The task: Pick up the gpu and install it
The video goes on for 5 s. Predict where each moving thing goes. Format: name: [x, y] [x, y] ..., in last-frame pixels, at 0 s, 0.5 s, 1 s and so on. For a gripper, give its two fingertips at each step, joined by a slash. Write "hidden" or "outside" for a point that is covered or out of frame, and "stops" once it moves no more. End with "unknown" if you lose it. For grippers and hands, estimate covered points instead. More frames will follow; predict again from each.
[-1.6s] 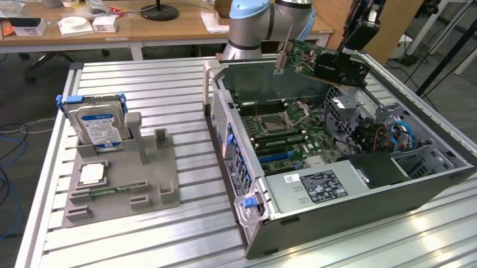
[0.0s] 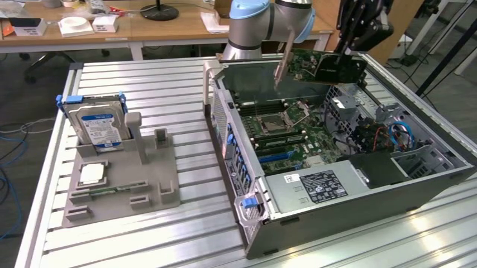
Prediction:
graphics card: [322, 67] [321, 70] [321, 73] [320, 76] [319, 78] [317, 81] [313, 84] [311, 86] [310, 89] [309, 91] [308, 93]
black robot gripper: [340, 62]/[339, 58] [339, 65]/[338, 61] [339, 68]/[337, 64] [338, 70]/[337, 67] [337, 73]/[336, 70] [335, 76]/[334, 73] [332, 80]/[330, 76] [330, 82]/[328, 78] [328, 84]/[327, 81] [327, 86]/[326, 83] [326, 89]/[324, 85]

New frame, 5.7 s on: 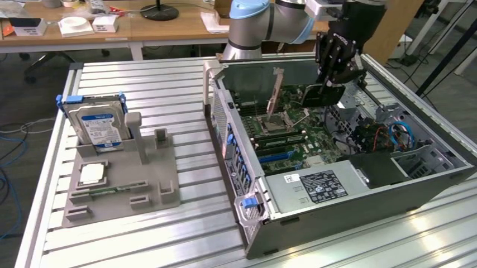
graphics card: [306, 95] [305, 98] [304, 101] [303, 104] [302, 106] [301, 109] [301, 112] [300, 115] [298, 120] [295, 125] [290, 130]
black robot gripper: [324, 92]/[323, 88] [323, 94]/[321, 91] [322, 97]/[320, 93] [320, 100]/[319, 96] [319, 103]/[317, 99] [318, 105]/[317, 102] [317, 108]/[316, 104] [316, 111]/[315, 108] [314, 117]/[313, 113] [310, 122]/[309, 118] [304, 127]/[303, 123]

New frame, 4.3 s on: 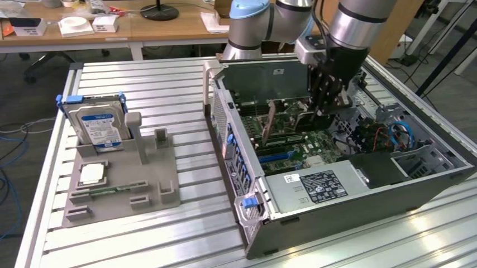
graphics card: [297, 123] [292, 128] [287, 132] [285, 135] [284, 137] [280, 140] [278, 143] [277, 145] [276, 146] stops
black robot gripper: [313, 120]/[312, 116] [307, 125]/[305, 121] [300, 130]/[299, 126] [299, 132]/[297, 128] [297, 134]/[296, 131] [293, 137]/[291, 134] [290, 140]/[289, 136] [289, 142]/[287, 138] [288, 144]/[286, 140] stops

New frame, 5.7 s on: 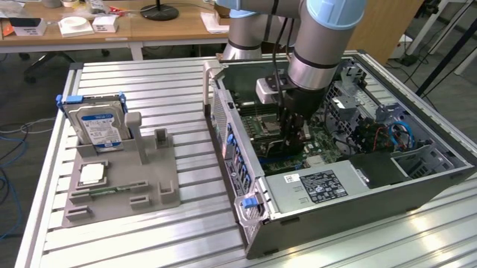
black robot gripper: [285, 148]/[283, 144] [285, 149]/[283, 145] [285, 149]/[283, 145] [285, 149]/[283, 145] [284, 149]/[283, 145] [284, 149]/[283, 146] [284, 150]/[282, 146] [285, 152]/[282, 143] [285, 150]/[282, 140] [286, 145]/[282, 135] [285, 143]/[283, 136]

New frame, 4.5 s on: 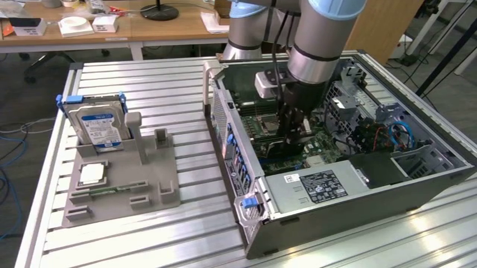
black robot gripper: [286, 145]/[282, 135] [285, 143]/[283, 136] [284, 141]/[283, 137] [284, 140]/[283, 138] [284, 140]/[283, 138] [284, 140]/[283, 138] [283, 141]/[282, 139] [281, 142]/[281, 140] [280, 140]/[279, 138] [276, 140]/[275, 138] [274, 140]/[273, 138]

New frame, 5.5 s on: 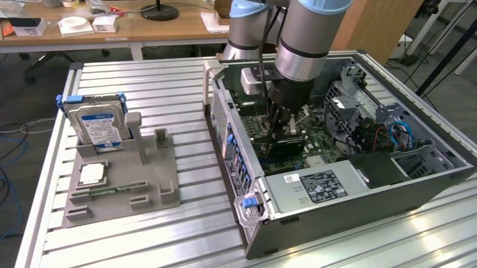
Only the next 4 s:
black robot gripper: [271, 140]/[271, 138] [269, 139]/[268, 136] [267, 137]/[266, 135] [265, 136]/[264, 134] [262, 135]/[261, 133] [257, 136]/[256, 133] [253, 136]/[252, 134] [251, 135]/[250, 133] [249, 135]/[248, 133]

